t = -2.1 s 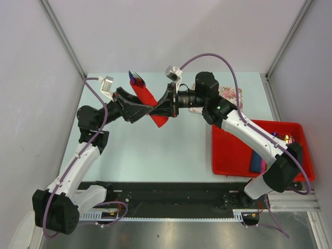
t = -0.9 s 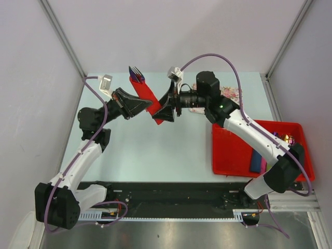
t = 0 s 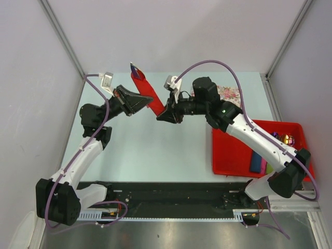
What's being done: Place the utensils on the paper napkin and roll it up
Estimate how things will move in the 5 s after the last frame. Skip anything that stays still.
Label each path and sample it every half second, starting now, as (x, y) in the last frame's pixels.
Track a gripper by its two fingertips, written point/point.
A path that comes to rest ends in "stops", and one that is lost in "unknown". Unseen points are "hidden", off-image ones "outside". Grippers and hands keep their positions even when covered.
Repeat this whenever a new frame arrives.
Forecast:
red napkin roll with utensils: (148, 94) (148, 91) (149, 92) (150, 92) (153, 91) (204, 103) (211, 107) (201, 107) (198, 107) stops
robot's left gripper: (152, 97)/(152, 97) (151, 94)/(151, 94) (152, 95)/(152, 95) (153, 95)/(153, 95) (153, 93)/(154, 96) (152, 102)/(155, 110) (178, 112)/(180, 119) (193, 108)/(193, 113) (198, 109)/(198, 112) (200, 109)/(199, 113) (202, 113)/(202, 113)
robot's right gripper: (157, 117)/(158, 115) (160, 124)/(160, 116) (162, 101)/(165, 94) (152, 104)/(153, 103) (156, 103)/(156, 103) (204, 115)/(204, 115) (209, 121)/(209, 121) (201, 121)/(201, 121) (199, 121)/(199, 121) stops

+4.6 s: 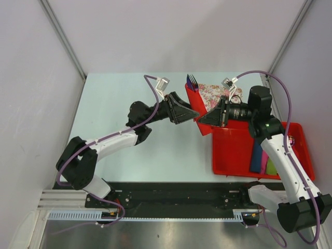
red napkin roll with utensils: (198, 106) (198, 106) (199, 108) (202, 113) (205, 115) (211, 115) (228, 122) (236, 133) (237, 140) (238, 142) (242, 144)
robot's left gripper: (200, 110)/(200, 113) (202, 113)/(202, 113) (201, 114)/(201, 114) (205, 121)/(205, 121) (207, 123)/(207, 123) (208, 120)/(208, 125) (196, 117)/(198, 124) (192, 118)/(195, 126) (189, 119)/(192, 126) (186, 122)/(190, 129) (186, 121)/(189, 128)
robot's right gripper: (198, 120)/(198, 120) (198, 119)/(198, 119) (203, 114)/(207, 109) (203, 112)/(206, 109) (204, 117)/(204, 117) (210, 115)/(210, 115) (228, 126)/(228, 126) (237, 137)/(237, 137) (232, 142)/(232, 142) (239, 143)/(239, 143) (243, 147)/(243, 147)

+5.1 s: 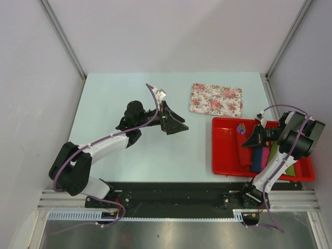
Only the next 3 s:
red napkin roll with utensils: (243, 145) (244, 146) (245, 150) (244, 151) stops
robot's left gripper: (185, 120)/(188, 127) (183, 120)/(187, 126) (183, 119)/(186, 125) (182, 119)/(186, 125) (182, 119)/(186, 125) (178, 115)/(183, 121) (129, 88)/(141, 88)
robot's right gripper: (243, 146)/(243, 146) (243, 146)/(243, 146) (244, 151)/(244, 151) (243, 154)/(244, 155) (245, 151)/(249, 153) (244, 137)/(258, 138) (212, 102)/(225, 97)

